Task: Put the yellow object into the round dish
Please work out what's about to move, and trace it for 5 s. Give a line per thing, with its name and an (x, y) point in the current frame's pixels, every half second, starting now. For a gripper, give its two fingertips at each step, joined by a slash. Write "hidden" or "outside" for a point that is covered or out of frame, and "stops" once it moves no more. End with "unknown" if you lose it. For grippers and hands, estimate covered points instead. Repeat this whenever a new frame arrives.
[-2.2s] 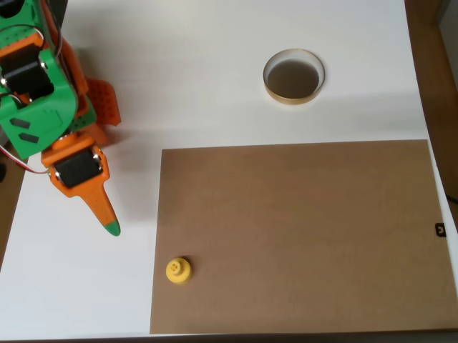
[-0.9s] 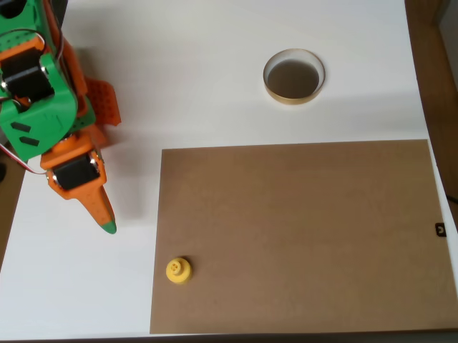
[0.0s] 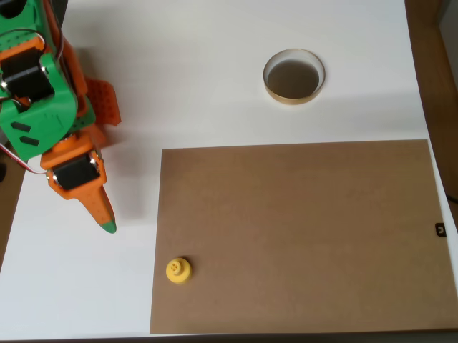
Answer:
gripper: (113, 229)/(113, 231) (113, 228)/(113, 229) (113, 228)/(113, 229) (113, 228)/(113, 229) (113, 228)/(113, 229) (113, 228)/(113, 229) (111, 226)/(111, 227) (122, 241)/(124, 253) (142, 259)/(156, 281) (166, 249)/(191, 275) (163, 237)/(201, 275)

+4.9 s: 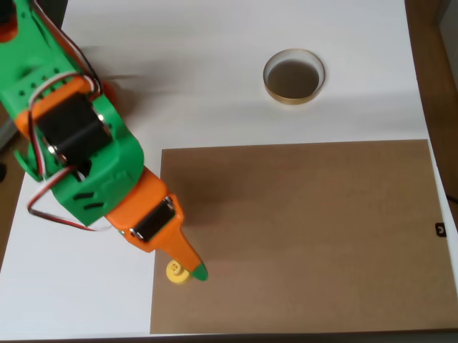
small yellow peg: (178, 270) (178, 270) hidden hidden hidden (190, 238) (215, 188) (243, 117) (248, 66) (261, 57) (284, 71)
gripper: (164, 239)/(201, 277) (158, 242)/(193, 283) (161, 256)/(191, 295) (169, 258)/(191, 285) (171, 261)/(180, 272) (176, 245)/(187, 255) (210, 189)/(225, 192) (240, 124)/(255, 121) (236, 75)/(248, 68) (253, 66)/(264, 59) (280, 76)/(291, 70)

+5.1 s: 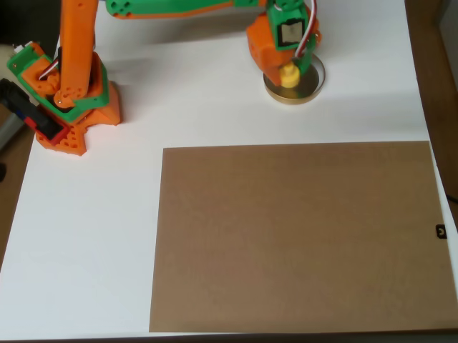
small yellow peg: (289, 74) (296, 67) (294, 69) (292, 71) stops
gripper: (282, 83)/(293, 77) (289, 77)/(301, 71) (284, 75)/(316, 58) (275, 69)/(315, 46) (243, 74)/(287, 48) (213, 102)/(266, 81) (173, 169)/(214, 171) (131, 214)/(150, 230) (120, 236)/(127, 255) (111, 237)/(114, 251) (110, 238)/(112, 248)

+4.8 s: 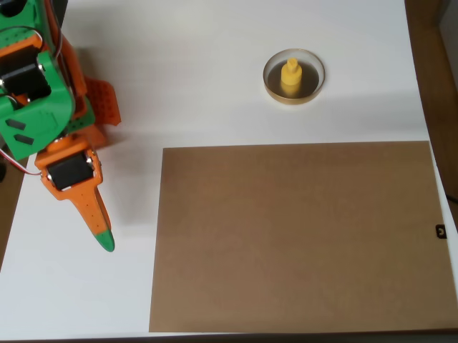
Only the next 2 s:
gripper: (110, 238)/(112, 252) (107, 237)/(107, 238) stops

